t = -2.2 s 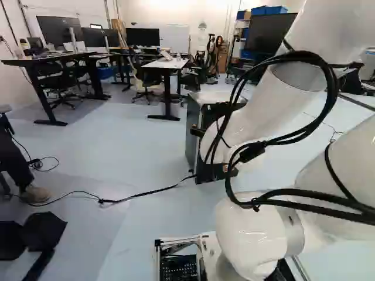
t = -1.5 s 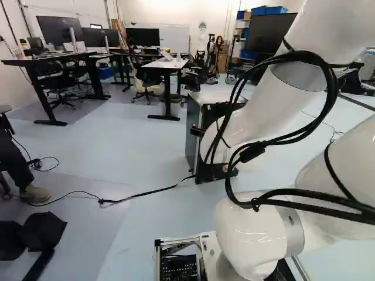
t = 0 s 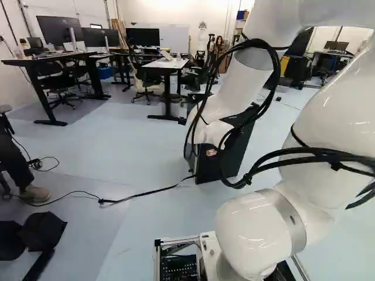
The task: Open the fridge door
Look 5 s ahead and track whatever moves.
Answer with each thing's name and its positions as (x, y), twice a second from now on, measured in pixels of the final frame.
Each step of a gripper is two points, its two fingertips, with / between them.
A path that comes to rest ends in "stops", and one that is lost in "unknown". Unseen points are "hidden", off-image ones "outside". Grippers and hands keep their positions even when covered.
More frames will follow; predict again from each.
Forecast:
robot gripper: (179, 120)/(209, 120) (178, 115)/(203, 117) (179, 111)/(199, 116) (183, 110)/(198, 117) (192, 109)/(201, 120) (201, 109)/(205, 124) (206, 110)/(207, 125) (209, 110)/(208, 126) (210, 112)/(208, 125) (210, 114)/(209, 123) (213, 117)/(212, 125)

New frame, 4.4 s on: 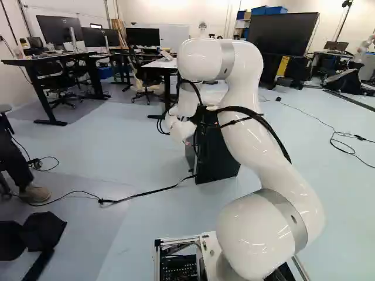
black mini fridge door: (224, 145) (225, 147) (229, 150) (234, 154) (239, 157) (243, 158) (244, 158) (244, 158) (247, 159) (250, 159) (253, 159)
long black cable: (105, 201) (107, 201) (108, 201) (111, 201) (114, 202) (117, 203) (117, 203) (117, 203) (119, 203) stops
robot gripper: (210, 113)/(209, 122) (213, 116)/(212, 125) (219, 121)/(218, 130) (231, 128)/(229, 137) (241, 133)/(238, 142) (247, 135)/(245, 144) (248, 133)/(245, 145) (247, 128)/(245, 144) (250, 125)/(247, 142) (254, 123)/(251, 139) (258, 120)/(254, 136)

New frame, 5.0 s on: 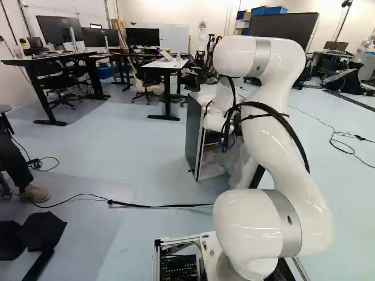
black mini fridge door: (253, 159) (255, 159) (257, 159) (259, 159) (260, 159) (265, 159) (269, 158) (271, 158) stops
long black cable: (121, 204) (123, 204) (124, 204) (126, 204) (126, 205) (131, 206) (135, 208) (137, 208) (140, 209) stops
robot gripper: (258, 120)/(254, 136) (261, 123)/(257, 139) (264, 126)/(260, 142) (267, 127)/(263, 143) (270, 126)/(265, 142) (279, 126)/(274, 142) (287, 126)/(282, 142) (291, 126)/(285, 141) (294, 125)/(288, 141) stops

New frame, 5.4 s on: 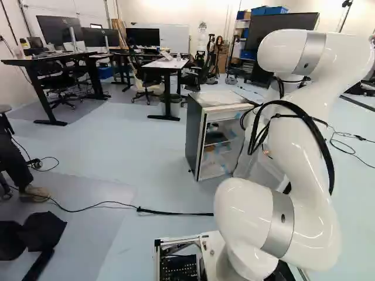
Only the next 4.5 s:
robot gripper: (296, 127)/(291, 143) (292, 126)/(289, 142) (288, 125)/(286, 141) (282, 124)/(283, 139) (277, 123)/(280, 138) (264, 122)/(274, 135) (241, 121)/(261, 130) (216, 122)/(246, 126) (197, 126)/(231, 126) (192, 129)/(226, 127)

